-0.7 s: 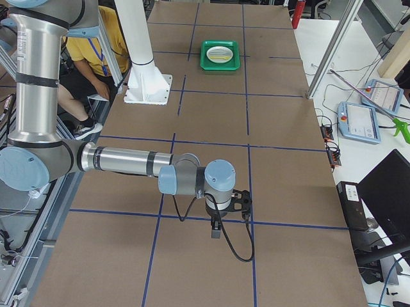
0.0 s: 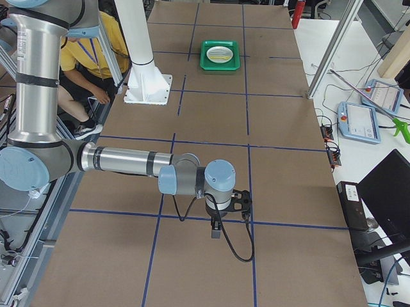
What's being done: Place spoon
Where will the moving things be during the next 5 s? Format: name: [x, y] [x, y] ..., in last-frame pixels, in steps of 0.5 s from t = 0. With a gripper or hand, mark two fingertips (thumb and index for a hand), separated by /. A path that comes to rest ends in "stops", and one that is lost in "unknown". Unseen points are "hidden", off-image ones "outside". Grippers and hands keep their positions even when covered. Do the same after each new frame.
right gripper: outside outside outside [224, 51]/[224, 48] [221, 55]/[221, 53] [220, 58]/[220, 56] [219, 59]/[219, 57] [219, 59]/[219, 57] [221, 57]/[221, 55] [221, 57]/[221, 55] [221, 60]/[221, 58]

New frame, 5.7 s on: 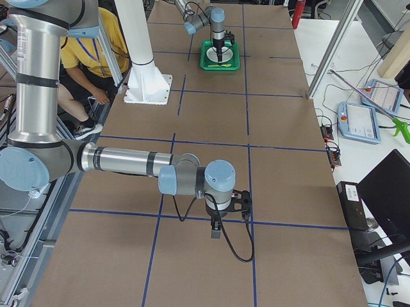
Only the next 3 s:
right gripper: [220, 66]/[220, 63] [228, 42]/[228, 40] [233, 26]/[233, 23] outside outside outside outside
hand on the left: [108, 98]/[108, 104] [108, 98]/[108, 104] [108, 98]/[107, 104] [107, 98]/[106, 104] [104, 94]/[103, 101] [101, 91]/[99, 98] [99, 88]/[97, 95]

